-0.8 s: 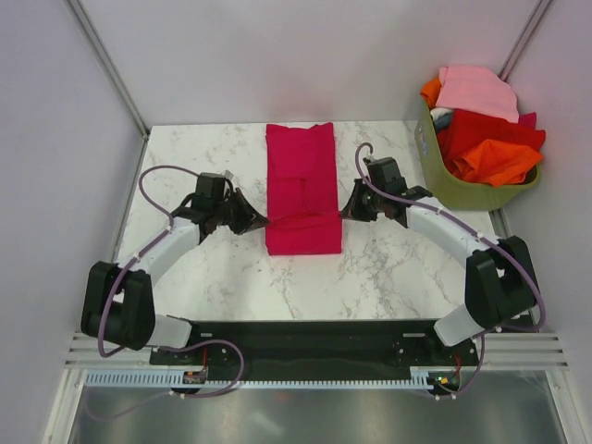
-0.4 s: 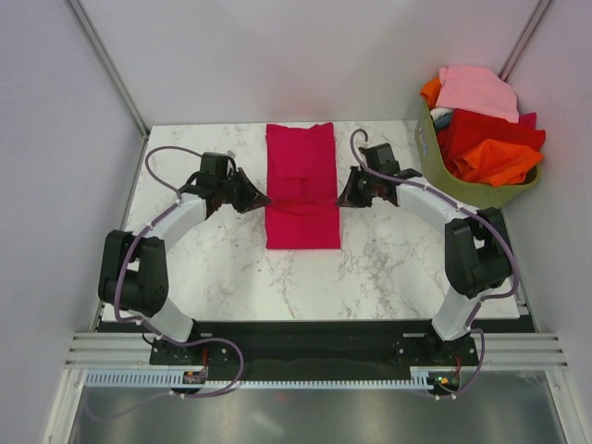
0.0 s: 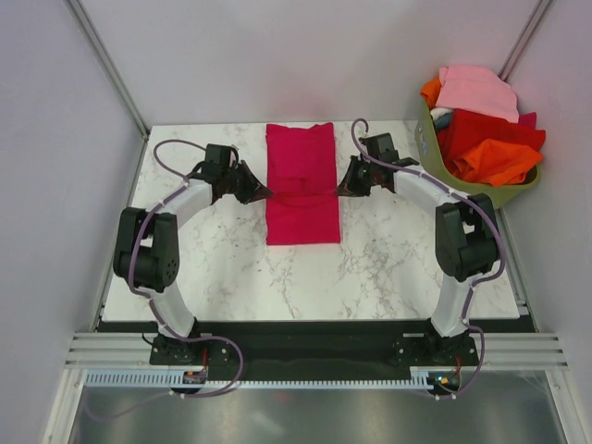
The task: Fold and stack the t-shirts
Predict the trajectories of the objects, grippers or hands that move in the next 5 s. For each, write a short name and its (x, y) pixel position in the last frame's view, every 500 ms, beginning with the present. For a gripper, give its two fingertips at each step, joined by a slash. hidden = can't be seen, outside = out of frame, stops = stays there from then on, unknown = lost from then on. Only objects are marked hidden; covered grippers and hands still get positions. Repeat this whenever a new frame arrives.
crimson t-shirt: (302, 185) (302, 184) (302, 184) (302, 184) (302, 184) (302, 184) (302, 184) (302, 188) (304, 206) stops
robot's left gripper: (271, 194)/(271, 194) (271, 189)/(272, 189) (262, 200)/(271, 192) (258, 247)/(267, 241) (259, 247)/(267, 242) (261, 247)/(269, 242) (269, 243)/(270, 242) (268, 242)/(268, 242) (265, 250)/(265, 250) (264, 242)/(264, 242) (260, 208)/(260, 208)
robot's right gripper: (337, 193)/(337, 193) (335, 187)/(335, 187) (337, 192)/(347, 196) (340, 238)/(348, 240) (337, 239)/(342, 241) (336, 240)/(336, 240) (336, 240)/(336, 240) (339, 240)/(339, 240) (350, 247)/(350, 247) (352, 231)/(352, 231) (345, 199)/(345, 199)

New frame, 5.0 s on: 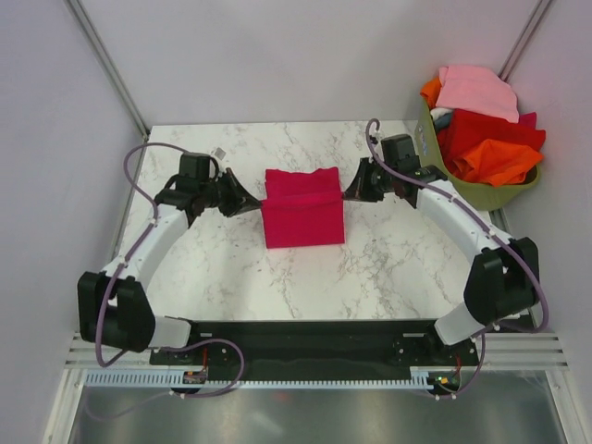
crimson t-shirt: (303, 208) (304, 200) (304, 196) (304, 196) (304, 196) (304, 196) (234, 197) (201, 200) stops
robot's left gripper: (260, 204)/(260, 204) (265, 167)/(265, 167) (259, 176)/(275, 161) (263, 191)/(275, 182) (264, 192)/(272, 186) (271, 194)/(271, 194) (206, 195)/(206, 195) (155, 186)/(181, 168) (210, 189)/(239, 179) (227, 248)/(252, 243) (231, 259)/(255, 256)
robot's right gripper: (345, 197)/(345, 197) (339, 166)/(339, 166) (338, 171)/(351, 178) (341, 191)/(348, 195) (347, 197)/(352, 200) (351, 197)/(356, 199) (346, 202)/(351, 204) (343, 201)/(349, 203) (363, 197)/(377, 198) (387, 233)/(412, 238) (388, 245)/(412, 254)

